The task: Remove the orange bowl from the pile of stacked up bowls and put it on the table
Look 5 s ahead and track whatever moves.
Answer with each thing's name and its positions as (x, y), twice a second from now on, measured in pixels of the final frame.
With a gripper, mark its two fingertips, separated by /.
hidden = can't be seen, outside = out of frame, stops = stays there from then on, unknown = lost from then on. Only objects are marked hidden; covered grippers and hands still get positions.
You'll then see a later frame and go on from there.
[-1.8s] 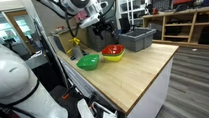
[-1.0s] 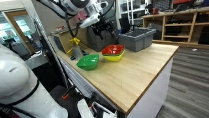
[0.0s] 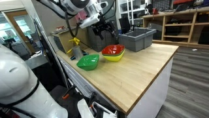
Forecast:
gripper: (113, 36)/(103, 39) (118, 33)/(107, 36) (119, 34)/(109, 37) (102, 54)/(96, 53) (99, 58)/(93, 57) (100, 55)/(95, 54) (100, 55)/(95, 54) (97, 56)/(92, 56) (96, 54)/(91, 54) (95, 53)/(90, 53) (99, 46)/(93, 47)

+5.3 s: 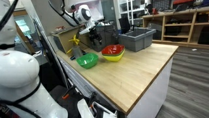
gripper: (101, 44)/(95, 45) (100, 45)/(94, 46) (97, 47)/(92, 47) (99, 45)/(93, 45) (101, 42)/(94, 43) (105, 41)/(98, 42) (107, 45)/(99, 45) (107, 48)/(100, 49) (105, 52)/(102, 52) (103, 52)/(102, 52) (101, 50)/(100, 50)

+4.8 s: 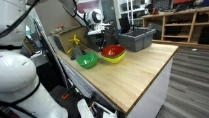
orange-red bowl: (113, 53) (112, 49) (111, 46) (113, 40) (117, 35) (125, 34) (134, 37) (137, 45) (136, 53) (132, 59) (127, 63)
gripper: (102, 51)/(102, 51) (100, 48)/(99, 48) (100, 44)/(99, 45) (101, 40)/(100, 40) (104, 35)/(104, 35) (110, 34)/(110, 34) (117, 36)/(117, 36) (119, 43)/(119, 43) (118, 48)/(118, 49) (115, 55)/(115, 55) (109, 59)/(109, 59)

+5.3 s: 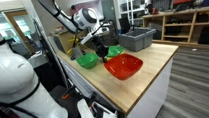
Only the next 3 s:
orange-red bowl: (123, 67) (122, 71) (121, 75) (120, 80) stops
gripper: (106, 62)/(106, 62) (104, 67)/(104, 67) (104, 70)/(103, 70) (105, 69)/(102, 70) (102, 54)/(95, 56) (102, 42)/(95, 43) (102, 36)/(95, 36)

